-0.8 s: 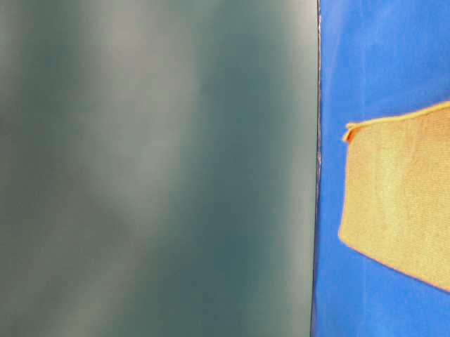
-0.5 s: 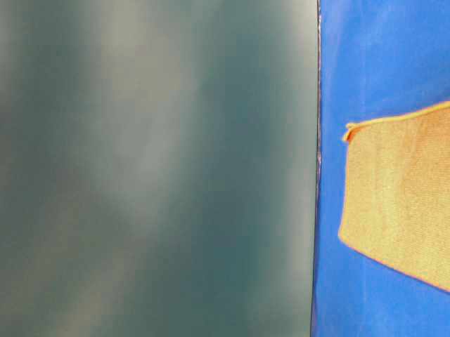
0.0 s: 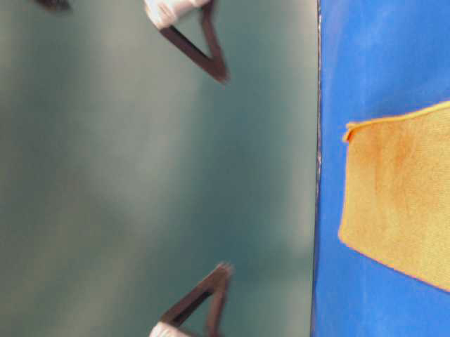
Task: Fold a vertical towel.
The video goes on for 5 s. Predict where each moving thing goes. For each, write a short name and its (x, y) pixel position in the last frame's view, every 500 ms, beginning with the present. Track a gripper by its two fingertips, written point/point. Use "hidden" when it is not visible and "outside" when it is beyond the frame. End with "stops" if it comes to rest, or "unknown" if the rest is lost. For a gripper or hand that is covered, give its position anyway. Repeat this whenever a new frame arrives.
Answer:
orange towel: (404, 194) (404, 194) (404, 194) (400, 191) (397, 187) (386, 186) (372, 186) (383, 186) (404, 185) (417, 183) (418, 183)
left gripper: (224, 264)/(231, 267) (311, 231)/(317, 235) (353, 209)/(358, 214) (339, 208)/(344, 212) (325, 207)/(330, 212) (304, 210)/(308, 214) (280, 221)/(285, 224) (313, 232)/(319, 237) (385, 237)/(392, 243) (433, 242)/(441, 249) (407, 253)/(421, 263)
right gripper: (224, 83)/(229, 79) (322, 137)/(327, 133) (355, 142)/(360, 137) (343, 138)/(347, 134) (330, 135)/(334, 130) (307, 136)/(311, 131) (280, 132)/(284, 127) (307, 117)/(313, 110) (368, 112)/(374, 105) (408, 108)/(415, 100) (385, 103)/(399, 93)

